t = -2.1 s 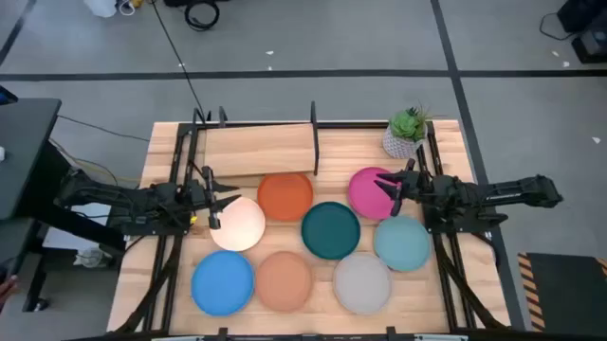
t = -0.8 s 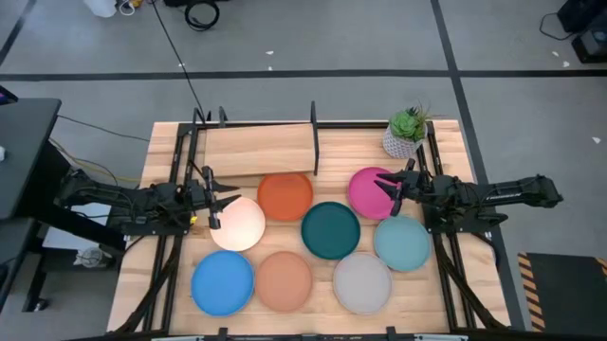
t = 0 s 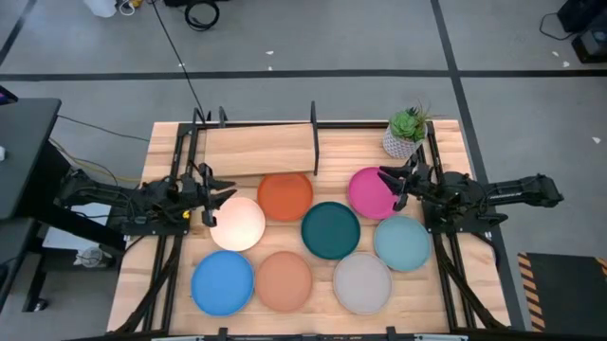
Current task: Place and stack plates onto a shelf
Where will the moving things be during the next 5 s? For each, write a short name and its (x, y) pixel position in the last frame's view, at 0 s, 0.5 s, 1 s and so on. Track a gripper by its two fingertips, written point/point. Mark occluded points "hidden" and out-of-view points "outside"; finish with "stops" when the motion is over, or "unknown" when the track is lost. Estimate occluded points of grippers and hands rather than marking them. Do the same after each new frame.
magenta plate: (375, 193) (375, 193) (375, 193) (375, 193) (375, 193) (373, 194) (370, 195) (371, 194) (359, 195) (324, 192) (287, 177)
robot's left gripper: (236, 184)/(237, 190) (248, 197)/(248, 204) (262, 206)/(262, 212) (267, 207)/(267, 214) (267, 197)/(267, 203) (267, 194)/(267, 201) (267, 194)/(268, 201) (267, 194)/(268, 201) (268, 194)/(268, 201) (262, 196)/(262, 203) (248, 197)/(248, 204)
robot's right gripper: (377, 172)/(379, 168) (362, 185)/(363, 181) (348, 176)/(350, 172) (346, 182)/(347, 178) (354, 194)/(355, 190) (363, 215)/(365, 206) (365, 218)/(367, 210) (369, 224)/(370, 217) (368, 212)/(368, 211) (331, 224)/(331, 223) (303, 201)/(302, 201)

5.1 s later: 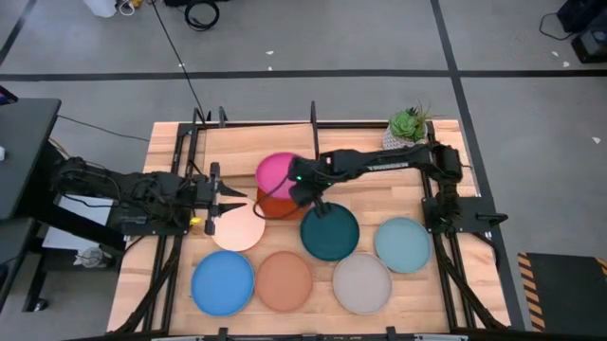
magenta plate: (282, 175) (284, 151) stops
orange plate: (285, 196) (285, 196) (285, 196) (285, 196) (285, 196) (285, 196) (285, 197) (284, 198) (284, 186) (284, 162) (285, 147)
robot's left gripper: (248, 196)/(247, 204) (247, 198)/(247, 205) (247, 198)/(247, 205) (254, 207)/(253, 214) (261, 215)/(260, 221) (274, 217)/(274, 224) (282, 214)/(281, 224) (280, 222)/(280, 223) (282, 228)/(281, 229) (281, 198)/(281, 199) (285, 169)/(285, 170)
robot's right gripper: (300, 197)/(300, 197) (296, 173)/(296, 172) (298, 171)/(297, 168) (305, 182)/(304, 176) (309, 213)/(307, 207) (326, 213)/(325, 207) (331, 212)/(330, 206) (329, 212)/(328, 206) (331, 213)/(330, 207) (335, 208)/(335, 202) (335, 207)/(335, 201)

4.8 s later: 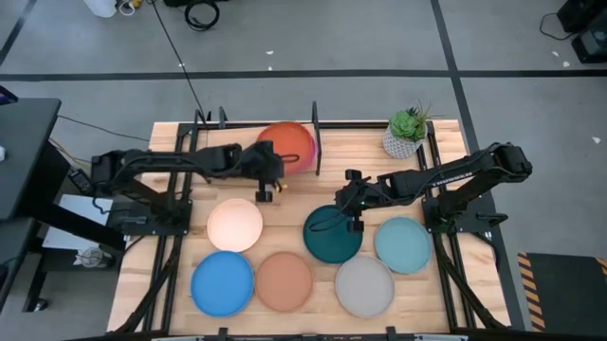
dark teal plate: (333, 234) (333, 234) (333, 234) (333, 234) (332, 234) (318, 222) (296, 186) (286, 151) (287, 143) stops
robot's left gripper: (282, 174)/(282, 175) (286, 168)/(286, 171) (282, 200)/(281, 209) (299, 224)/(293, 232) (306, 235)/(299, 240) (295, 233)/(295, 234) (269, 197)/(269, 198) (272, 172)/(272, 172) (278, 158)/(277, 164) (282, 213)/(278, 224) (269, 265)/(269, 274)

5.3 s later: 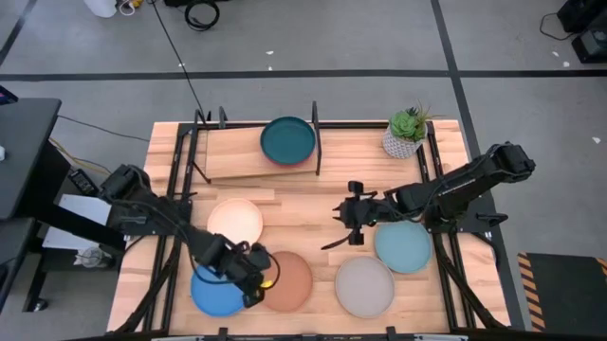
salmon plate: (285, 281) (285, 281) (285, 281) (285, 281) (276, 275) (269, 255) (253, 210) (245, 188) (238, 165) (232, 146) (233, 149)
bright blue plate: (223, 283) (223, 283) (223, 283) (222, 283) (211, 286) stops
robot's left gripper: (260, 276)/(262, 284) (269, 296)/(268, 306) (272, 306)/(270, 316) (270, 301)/(267, 310) (266, 302)/(266, 303) (262, 282)/(262, 283) (250, 238)/(250, 238) (247, 206)/(247, 206) (243, 183)/(243, 184) (236, 167)/(236, 168) (237, 170)/(237, 171)
robot's right gripper: (333, 217)/(334, 211) (328, 216)/(328, 210) (325, 217)/(325, 211) (325, 218)/(325, 211) (325, 218)/(325, 212) (325, 218)/(325, 212) (324, 219)/(324, 213) (325, 225)/(325, 219) (334, 234)/(333, 228) stops

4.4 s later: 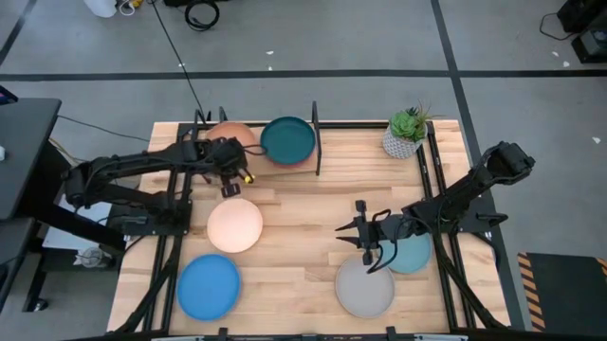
cream plate: (235, 225) (235, 225) (235, 225) (235, 225) (235, 225) (235, 225) (235, 225) (234, 224) (248, 217) (252, 197) (240, 169)
robot's left gripper: (236, 169)/(237, 169) (237, 169)/(237, 170) (241, 171)/(241, 173) (258, 185)/(259, 189) (259, 223)/(262, 226) (255, 229)/(262, 236) (256, 229)/(262, 236) (258, 231)/(260, 234) (269, 243)/(269, 243) (252, 218)/(252, 219) (241, 197)/(241, 197)

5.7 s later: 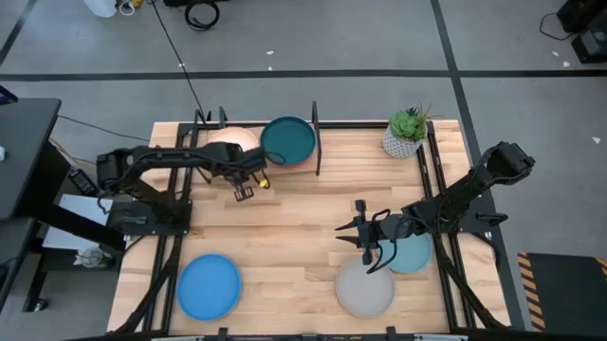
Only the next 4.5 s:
robot's left gripper: (241, 175)/(241, 176) (239, 170)/(240, 171) (239, 165)/(242, 173) (254, 192)/(256, 201) (266, 215)/(265, 224) (270, 220)/(268, 230) (266, 223)/(264, 233) stops
robot's right gripper: (336, 237)/(335, 230) (336, 237)/(335, 230) (336, 237)/(335, 230) (337, 234)/(337, 228) (362, 233)/(363, 227) (388, 225)/(388, 219) stops

